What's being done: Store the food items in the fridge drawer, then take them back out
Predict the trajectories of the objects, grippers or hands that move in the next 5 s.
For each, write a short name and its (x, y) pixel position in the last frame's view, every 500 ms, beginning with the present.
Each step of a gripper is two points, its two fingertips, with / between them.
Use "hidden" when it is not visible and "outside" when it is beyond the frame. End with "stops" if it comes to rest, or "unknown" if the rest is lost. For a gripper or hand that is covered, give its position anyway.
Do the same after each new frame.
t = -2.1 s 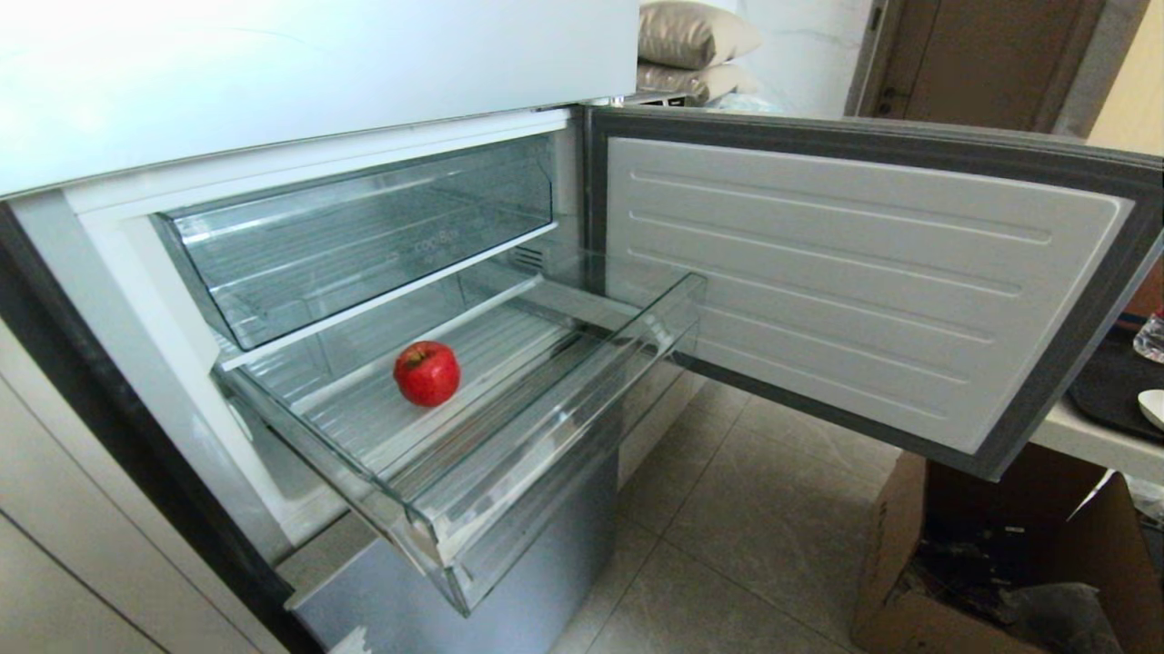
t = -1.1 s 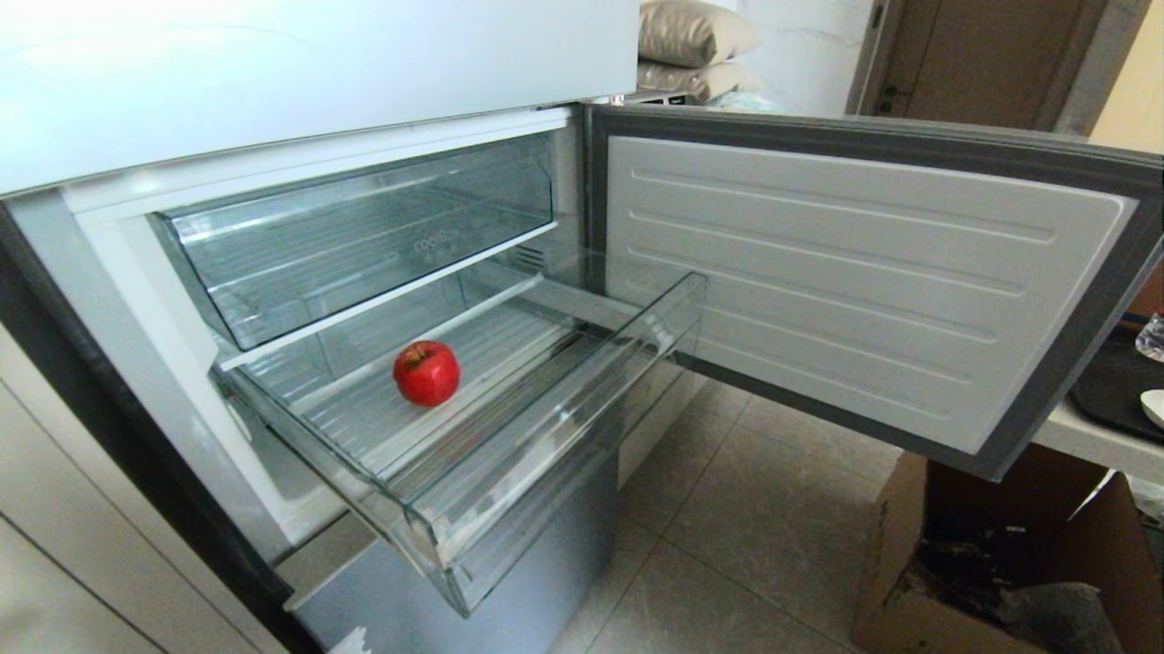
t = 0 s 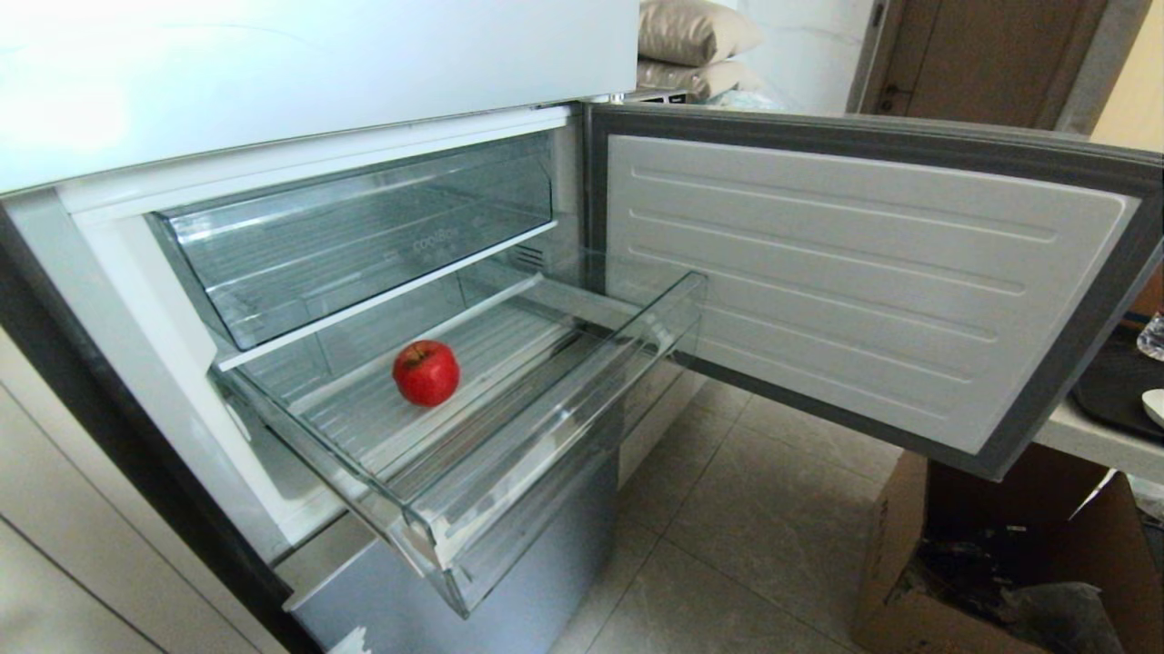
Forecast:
robot's right gripper: outside outside outside outside outside outside outside outside outside outside (1144, 650)/outside

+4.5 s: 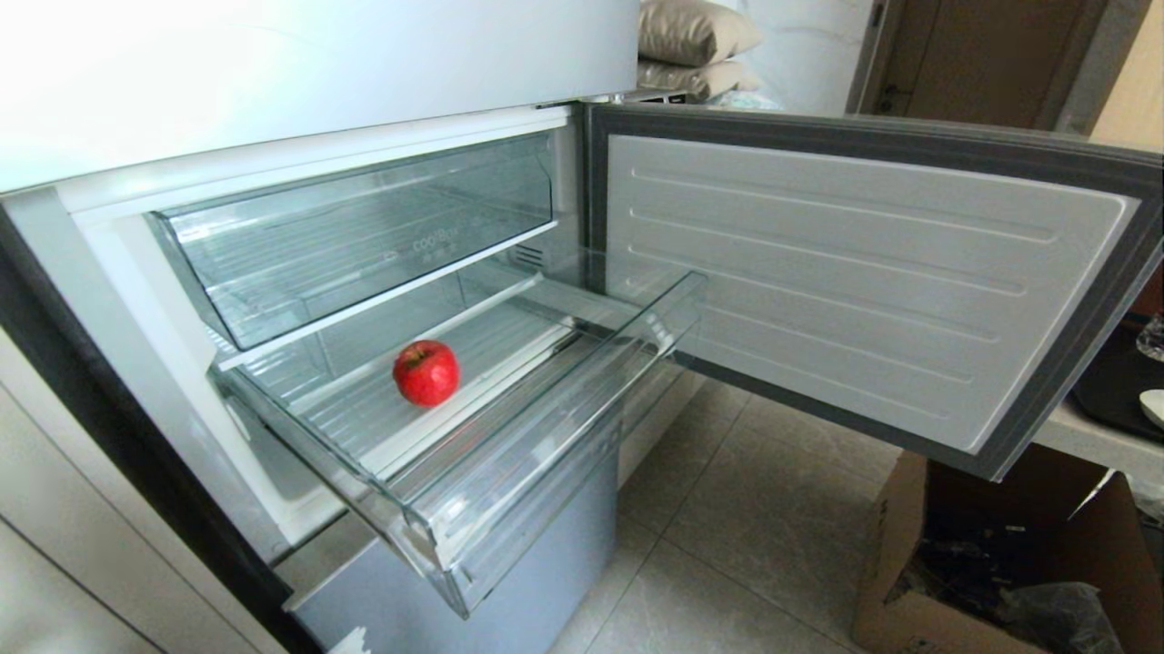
small orange pumpkin: hidden hidden hidden (1153, 327) hidden hidden hidden hidden hidden (1157, 409) (984, 322)
clear plastic fridge drawer: (473, 407) (473, 407) (473, 407) (473, 407) (469, 407) (556, 397) (730, 398) (830, 414) (900, 434) (928, 441) (928, 441)
gray fridge door: (862, 276) (862, 276) (862, 276) (862, 276) (859, 278) (937, 297) (1039, 307) (1089, 321) (1123, 338) (1137, 345) (1137, 345)
red apple: (426, 372) (426, 372) (426, 372) (426, 372) (423, 374) (501, 362) (651, 356) (740, 364) (805, 374) (831, 378) (831, 378)
robot's right gripper: outside (1151, 630)/outside outside outside outside outside outside outside outside outside (945, 313)/(1013, 308)

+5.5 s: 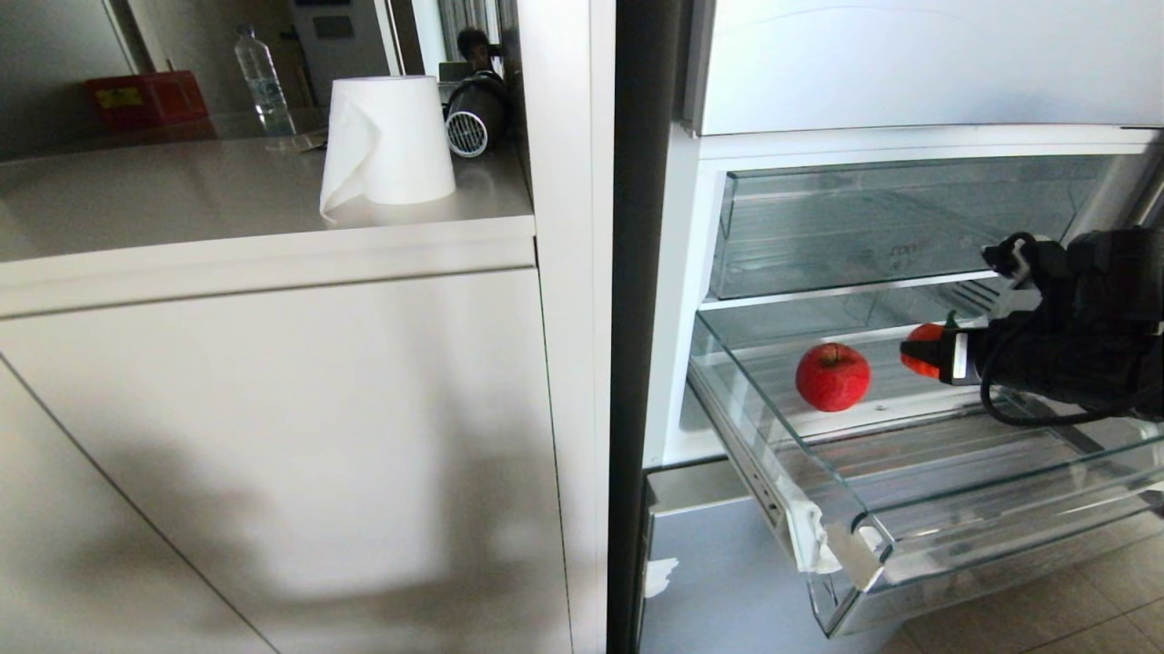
small orange pumpkin: (935, 351) (927, 354) (919, 358) (913, 364) (917, 380) (917, 380) (917, 380) (917, 380) (917, 380) (917, 380) (888, 359)
clear plastic fridge drawer: (928, 441) (928, 441) (928, 441) (928, 441) (928, 441) (928, 441) (928, 441) (928, 441) (928, 441) (928, 441) (911, 419)
red apple: (831, 378) (831, 378) (831, 378) (831, 378) (831, 378) (831, 378) (831, 378) (831, 378) (831, 378) (831, 378) (809, 357)
robot's right gripper: (906, 343)/(964, 341) (904, 347)/(960, 346) (892, 350)/(946, 349) (884, 355)/(936, 354) (874, 359)/(941, 358) (893, 341)/(974, 340) (1015, 354)/(1069, 352) outside outside (1065, 574)/(1068, 574) (968, 482)/(970, 482)

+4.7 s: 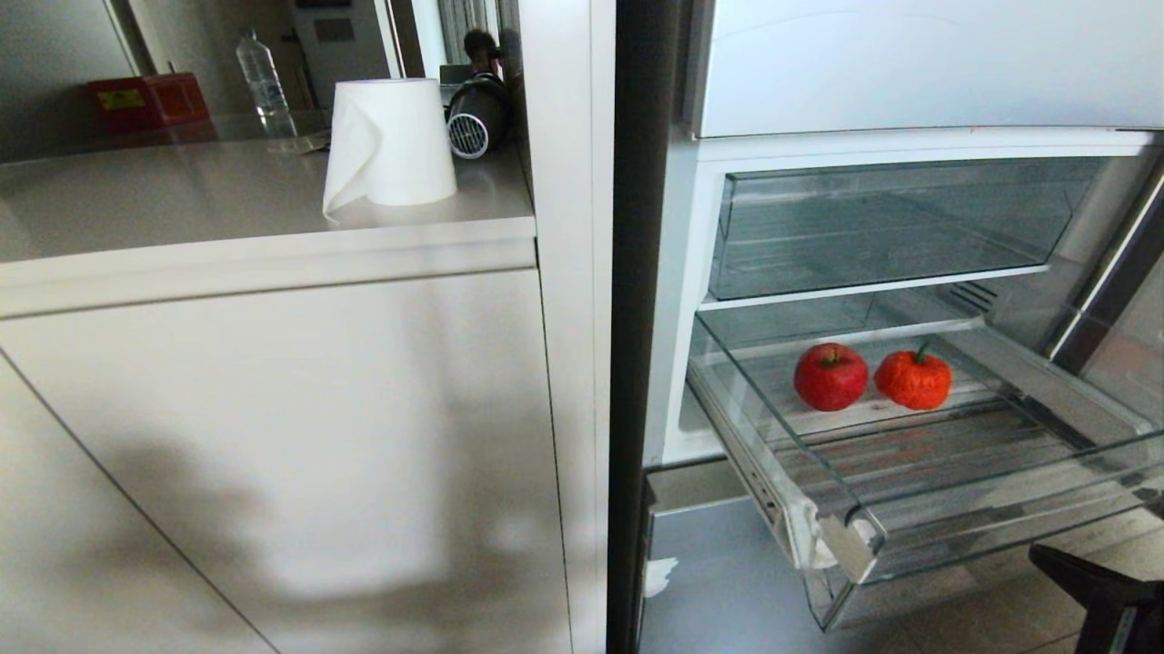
small orange pumpkin: (917, 380) (874, 348) (832, 317) (803, 295) (801, 293) (799, 291) (798, 291) (798, 291) (798, 291) (798, 291) (745, 290)
clear plastic fridge drawer: (928, 441) (903, 407) (878, 373) (861, 350) (858, 347) (856, 344) (855, 343) (855, 343) (855, 343) (855, 343) (794, 339)
gray fridge door: (1137, 345) (1137, 345) (1137, 345) (1137, 345) (1137, 345) (1137, 345) (1137, 345) (1137, 345) (1137, 345) (1137, 345) (1106, 337)
red apple: (831, 378) (798, 347) (764, 317) (741, 296) (739, 294) (737, 293) (737, 292) (737, 292) (737, 292) (737, 292) (684, 292)
robot's right gripper: (1032, 546)/(1035, 546) (944, 454)/(946, 454) (870, 399)/(872, 399) (874, 430)/(875, 430) (821, 397)/(823, 397) (801, 380)/(802, 380) (791, 377)/(792, 377) (879, 419)/(881, 419) (1110, 581)/(1112, 580) outside outside

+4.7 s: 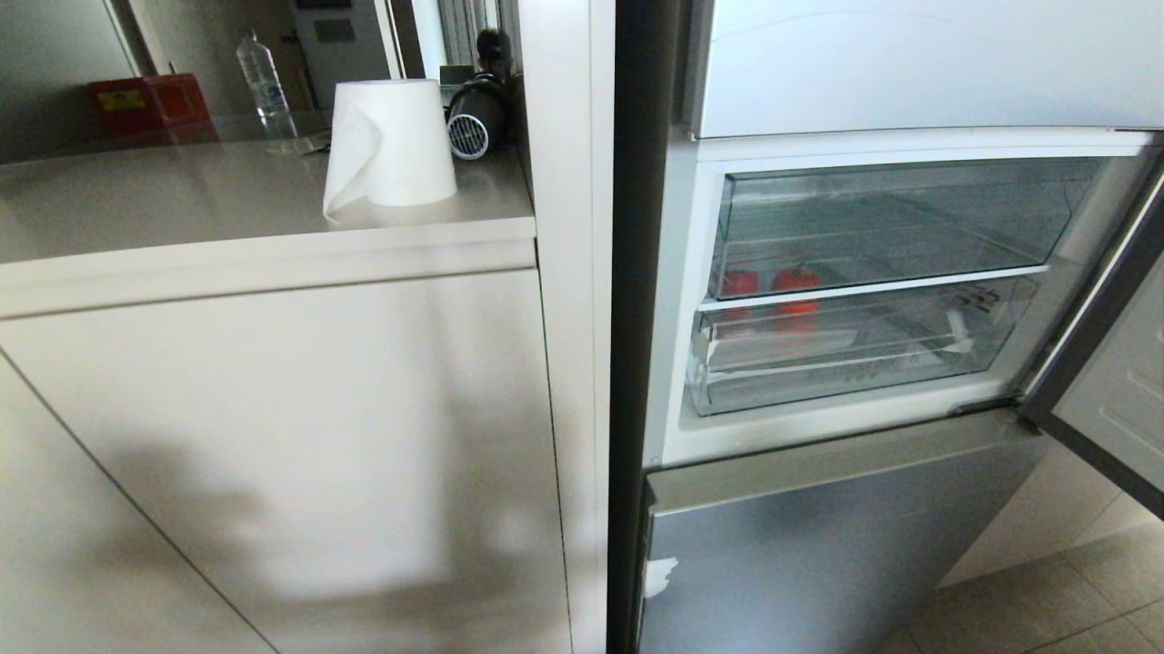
small orange pumpkin: (798, 291) (718, 289) (637, 288) (557, 288) (476, 292) (466, 292) stops
clear plastic fridge drawer: (855, 343) (764, 337) (673, 330) (582, 327) (492, 333) (480, 334) stops
gray fridge door: (1137, 345) (1091, 334) (1046, 322) (998, 310) (942, 298) stops
red apple: (737, 292) (657, 292) (578, 292) (498, 294) (413, 304) (402, 305) stops

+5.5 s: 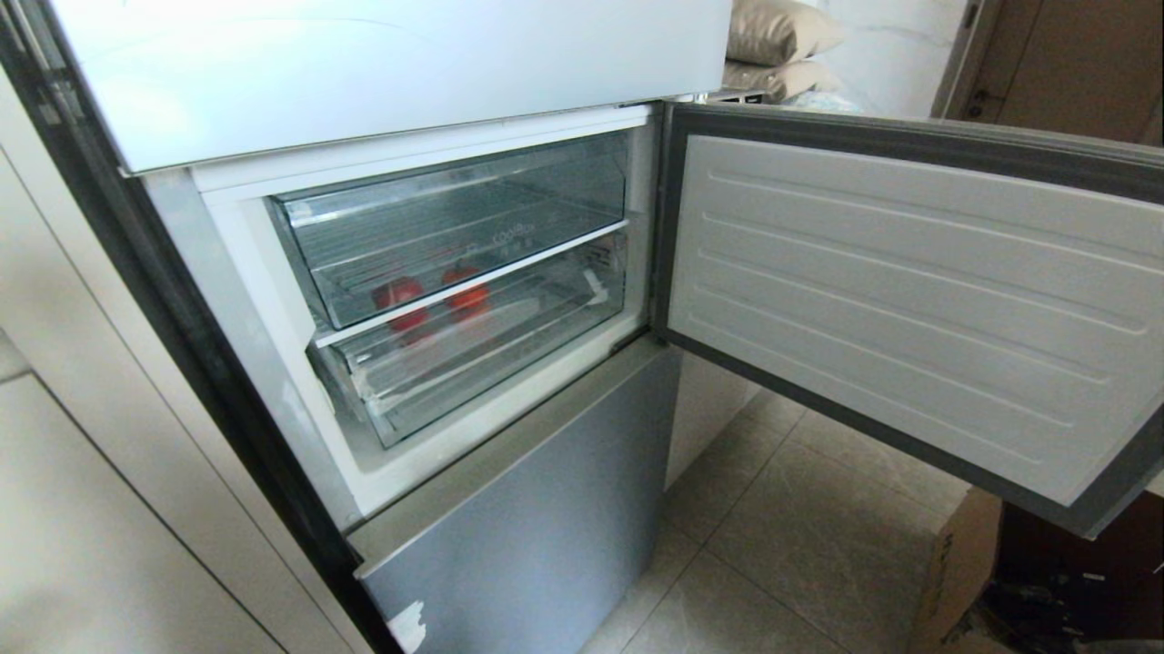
gray fridge door: (935, 296) (935, 296) (935, 297) (935, 300) (932, 334) (914, 387) (808, 391) (701, 389) (629, 378) (523, 351) (427, 312)
robot's right gripper: outside outside outside outside outside outside (1130, 580)/(1128, 580) (851, 508)/(852, 507) (683, 466)/(684, 464) (567, 379)/(569, 378) (486, 284)/(488, 284)

